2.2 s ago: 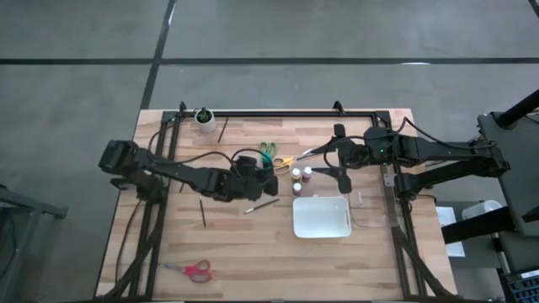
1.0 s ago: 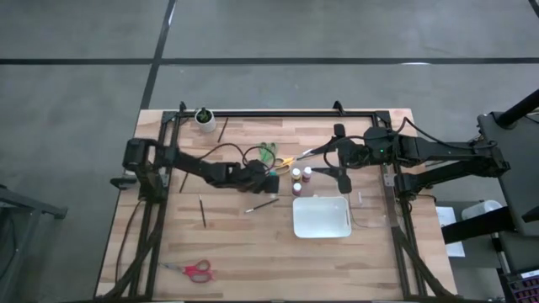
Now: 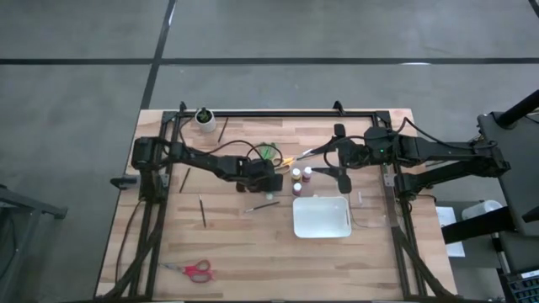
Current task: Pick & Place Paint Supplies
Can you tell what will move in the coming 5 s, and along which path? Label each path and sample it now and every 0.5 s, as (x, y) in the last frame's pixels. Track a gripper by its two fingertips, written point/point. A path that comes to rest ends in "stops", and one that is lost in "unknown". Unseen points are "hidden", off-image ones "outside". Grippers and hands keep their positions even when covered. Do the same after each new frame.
robot's left gripper: (266, 189)/(272, 189) (264, 187)/(277, 187) (256, 169)/(269, 172) (249, 174)/(256, 180) (243, 167)/(249, 181) (244, 164)/(252, 183) stops

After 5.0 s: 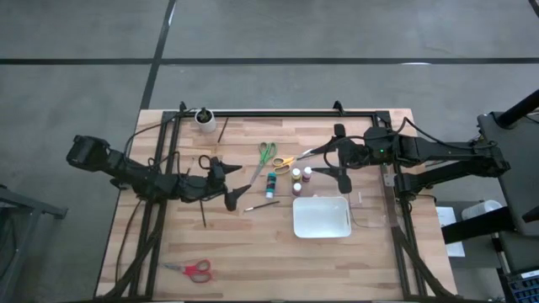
robot's right gripper: (312, 169)/(312, 153) (312, 169)/(311, 153) (312, 167)/(311, 151) (297, 184)/(293, 170) (284, 195)/(275, 185) (273, 197)/(263, 191) (271, 196)/(260, 192) (270, 196)/(259, 191) (259, 199)/(248, 192) (258, 206)/(248, 200) (266, 200)/(255, 195)

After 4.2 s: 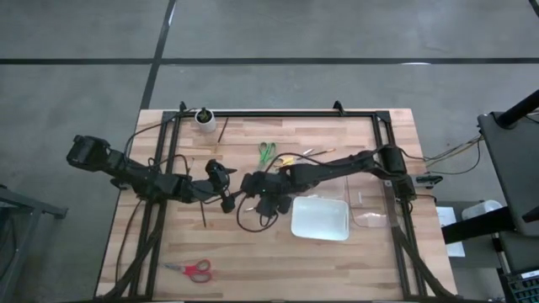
white plastic tray: (320, 218) (321, 219) (322, 221) (323, 222) (323, 226) stops
clear plastic container: (318, 181) (318, 179) (318, 176) (318, 174) (319, 173) stops
robot's right gripper: (258, 204)/(248, 197) (259, 202)/(249, 196) (268, 199)/(257, 194) (273, 198)/(262, 195) (275, 194)/(264, 190) (264, 194)/(254, 189) (270, 192)/(259, 190) (271, 191)/(259, 189) (274, 192)/(263, 189) (267, 192)/(257, 187) (260, 191)/(251, 185)

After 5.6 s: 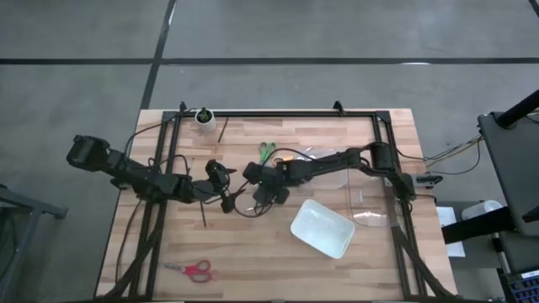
teal paint bottle: hidden hidden hidden hidden hidden hidden (258, 181) (266, 177) (287, 172) (308, 166) (319, 167)
robot's right gripper: (259, 190)/(250, 183) (259, 191)/(253, 181) (260, 195)/(254, 184) (261, 193)/(255, 183) (260, 193)/(257, 188) (258, 194)/(255, 189) (253, 191)/(251, 186) (260, 184)/(258, 179) (288, 158)/(289, 153) (309, 159)/(310, 154) (315, 164)/(316, 158)

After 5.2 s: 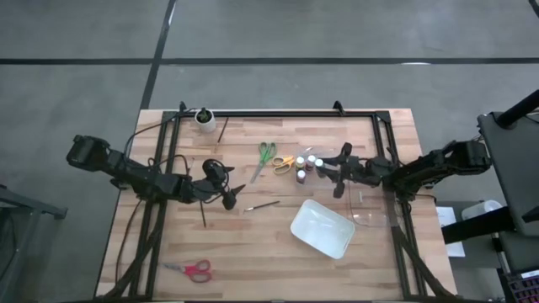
teal paint bottle: (320, 168) (313, 166) (311, 170) stops
robot's right gripper: (316, 165)/(317, 160) (310, 164)/(311, 159) (307, 167)/(308, 162) stops

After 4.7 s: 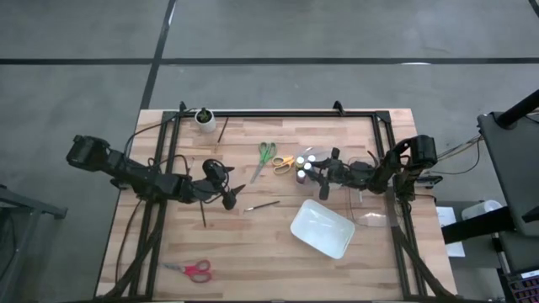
robot's right gripper: (304, 169)/(306, 164) (305, 169)/(307, 163) (304, 169)/(307, 162) (304, 171)/(307, 162) (309, 169)/(311, 159) (311, 179)/(311, 168) (323, 180)/(324, 168) (337, 180)/(338, 168) stops

